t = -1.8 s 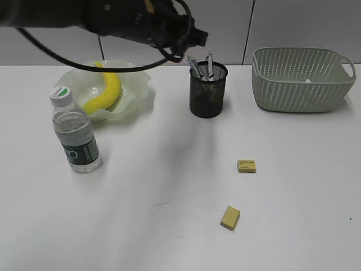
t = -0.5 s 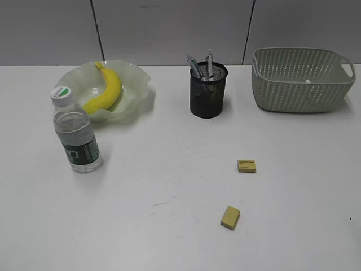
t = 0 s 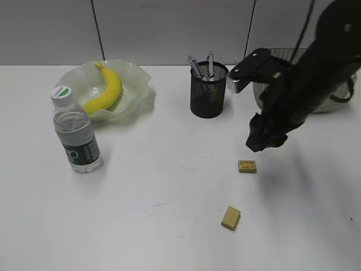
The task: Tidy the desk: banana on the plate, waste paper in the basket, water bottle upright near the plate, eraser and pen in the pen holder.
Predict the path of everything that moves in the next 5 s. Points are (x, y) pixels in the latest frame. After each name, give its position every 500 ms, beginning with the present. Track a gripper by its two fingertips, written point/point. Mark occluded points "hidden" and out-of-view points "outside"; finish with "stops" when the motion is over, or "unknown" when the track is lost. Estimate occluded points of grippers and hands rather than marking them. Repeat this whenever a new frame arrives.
yellow eraser with printed label: (246, 166) hidden (243, 166) (243, 166) (243, 164) (224, 109) (210, 85) (205, 105) stops
robot's left gripper: outside outside outside outside outside outside outside outside outside outside/(1, 46) (207, 200)/(233, 222)
robot's right gripper: (252, 145)/(264, 131) (245, 176)/(251, 164) (223, 70)/(223, 70) (231, 157)/(247, 144) (235, 162)/(241, 156) (217, 18)/(226, 14) (202, 61)/(222, 53) (324, 134)/(343, 124) outside stops

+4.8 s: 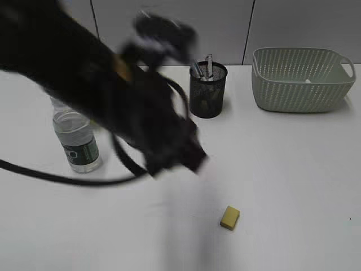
robot's left gripper: (171, 134)/(187, 146) (225, 208)/(252, 227) (231, 211)/(241, 218) (199, 52)/(207, 54) (208, 53)/(219, 55) (188, 14)/(207, 17) outside/(18, 90) outside stops

